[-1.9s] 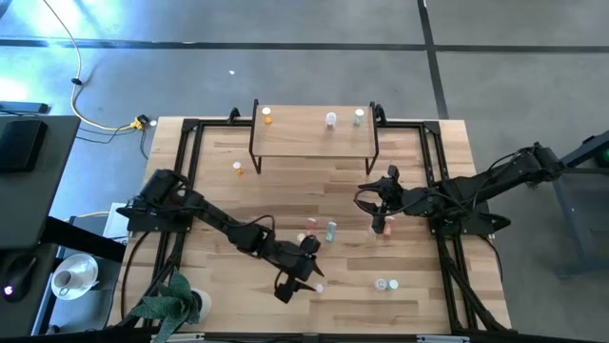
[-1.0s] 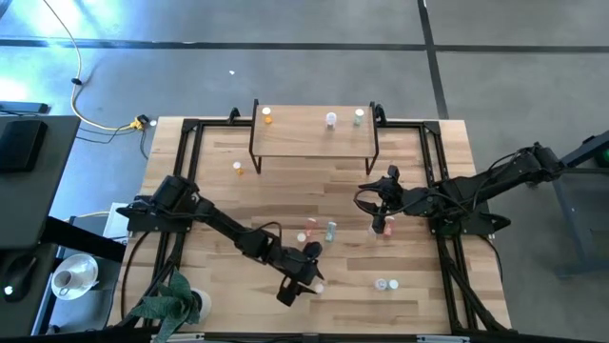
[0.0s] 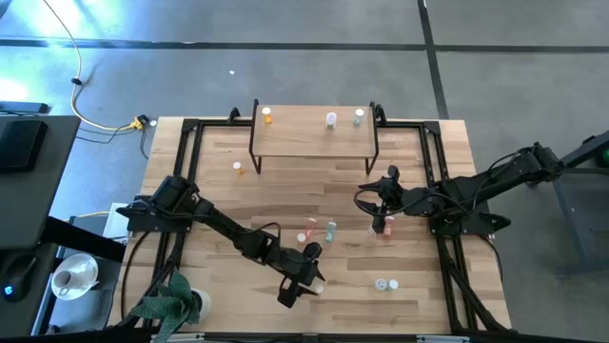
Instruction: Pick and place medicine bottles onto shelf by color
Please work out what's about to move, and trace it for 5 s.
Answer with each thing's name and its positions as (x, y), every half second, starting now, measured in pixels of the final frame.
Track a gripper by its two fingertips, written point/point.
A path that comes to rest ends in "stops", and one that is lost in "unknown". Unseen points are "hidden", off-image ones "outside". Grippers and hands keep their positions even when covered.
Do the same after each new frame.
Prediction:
pink bottle with white cap: (319, 288) (319, 288) (320, 288) (323, 274) (324, 231) (314, 173) (304, 116) stops
robot's left gripper: (324, 282)/(317, 294) (323, 283)/(318, 294) (322, 286)/(318, 293) (327, 275)/(324, 283) (329, 214)/(328, 222) (310, 123)/(313, 130) (304, 112)/(307, 117) (298, 114)/(302, 118) (297, 114)/(301, 119) (297, 111)/(304, 118) (296, 107)/(303, 115)

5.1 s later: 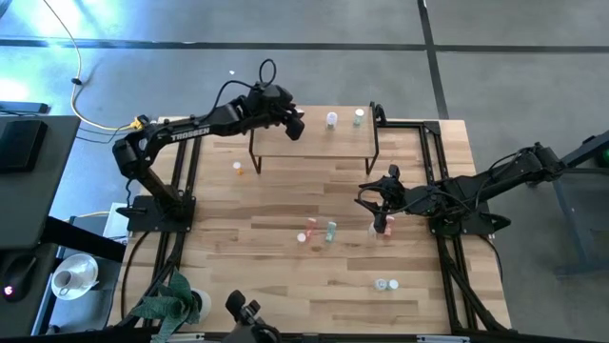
robot's left gripper: (294, 106)/(302, 113) (286, 105)/(292, 114) (297, 147)/(300, 158) (299, 181)/(301, 193) (293, 198)/(295, 210) (291, 201)/(292, 213) (286, 193)/(288, 204) (285, 193)/(287, 205) (285, 193)/(287, 204) (285, 193)/(287, 204) (282, 200)/(283, 211)
robot's right gripper: (355, 199)/(358, 187) (355, 199)/(358, 187) (354, 203)/(357, 190) (354, 207)/(356, 195) (346, 225)/(346, 211) (326, 241)/(326, 228) (313, 244)/(313, 231) (308, 243)/(309, 231) (300, 246)/(301, 234) (301, 242)/(301, 236) (297, 243)/(297, 238)

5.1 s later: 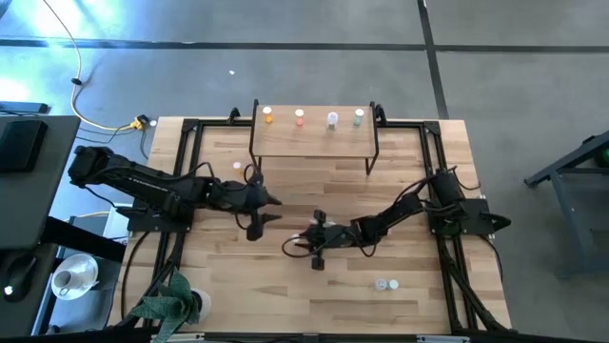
orange bottle with white cap: (297, 239) (288, 238) (284, 235) (280, 232) (277, 232) (278, 232) (278, 230) (279, 226) (276, 204) (270, 170) (265, 135)
robot's left gripper: (282, 205)/(282, 217) (282, 221)/(280, 233) (281, 225)/(279, 237) (281, 225)/(279, 237) (281, 225)/(279, 237) (280, 228)/(279, 235) (280, 227)/(279, 235) (281, 224)/(280, 231) (282, 200)/(283, 207) (279, 152)/(281, 160) (262, 123)/(266, 128)
robot's right gripper: (294, 243)/(295, 238) (288, 242)/(288, 236) (284, 240)/(284, 235) (280, 236)/(281, 231) (277, 236)/(278, 230) (277, 236)/(278, 230) (277, 236)/(278, 230) (280, 236)/(282, 224) (290, 227)/(292, 212) (310, 208)/(312, 191) (323, 193)/(327, 176)

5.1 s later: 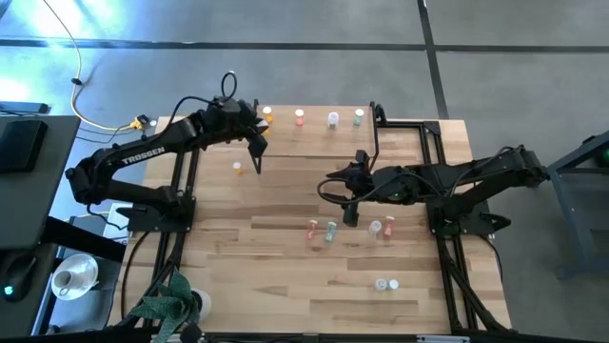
robot's left gripper: (263, 122)/(267, 127) (266, 124)/(271, 129) (265, 123)/(270, 128) (265, 122)/(272, 130) (266, 116)/(274, 126) (269, 136)/(275, 147) (279, 163)/(282, 175) (286, 189)/(286, 203) stops
robot's right gripper: (323, 193)/(327, 176) (323, 193)/(327, 176) (323, 193)/(327, 176) (323, 193)/(327, 176) (327, 194)/(331, 178) (347, 198)/(353, 184) (362, 219)/(369, 206) (374, 223)/(383, 213) (375, 225)/(384, 216) (372, 229)/(381, 220) (371, 231)/(378, 223)

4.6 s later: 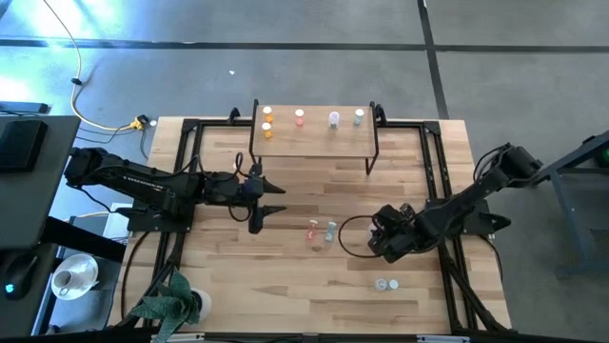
white medicine bottle: (375, 230) (375, 230) (372, 228) (355, 198) (338, 168) (341, 129) (339, 126) (336, 132) (334, 136) stops
robot's right gripper: (371, 231)/(380, 222) (371, 230)/(377, 224) (365, 228)/(370, 222) (345, 210)/(349, 204) (332, 173)/(337, 166) (339, 125)/(344, 120) (337, 131)/(342, 127) (332, 138)/(337, 133) (331, 139)/(336, 134) (329, 139)/(337, 131) (329, 136)/(337, 127)

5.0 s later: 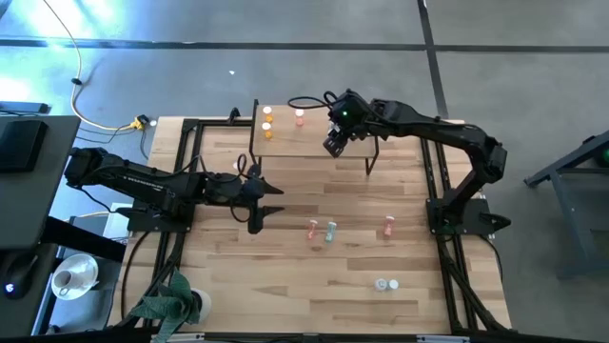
pink bottle with white cap: (311, 230) (311, 230) (311, 230) (311, 230) (311, 230) (311, 230) (312, 230) (312, 230) (307, 224) (302, 216) (298, 209)
robot's left gripper: (283, 193)/(284, 208) (283, 193)/(284, 207) (293, 201)/(296, 214) (304, 211)/(308, 224) (310, 222)/(315, 234) (308, 222)/(313, 234) (307, 222)/(312, 234) (306, 224)/(308, 231) (305, 225)/(306, 231) (295, 213)/(297, 218) (291, 207)/(292, 213)
robot's right gripper: (329, 136)/(337, 127) (344, 151)/(350, 140) (354, 177)/(360, 166) (358, 183)/(366, 174) (353, 181)/(361, 171) (353, 181)/(361, 171) (353, 181)/(361, 171) (352, 181)/(361, 171) (352, 181)/(360, 171) (347, 185)/(354, 175) (317, 202)/(320, 190)

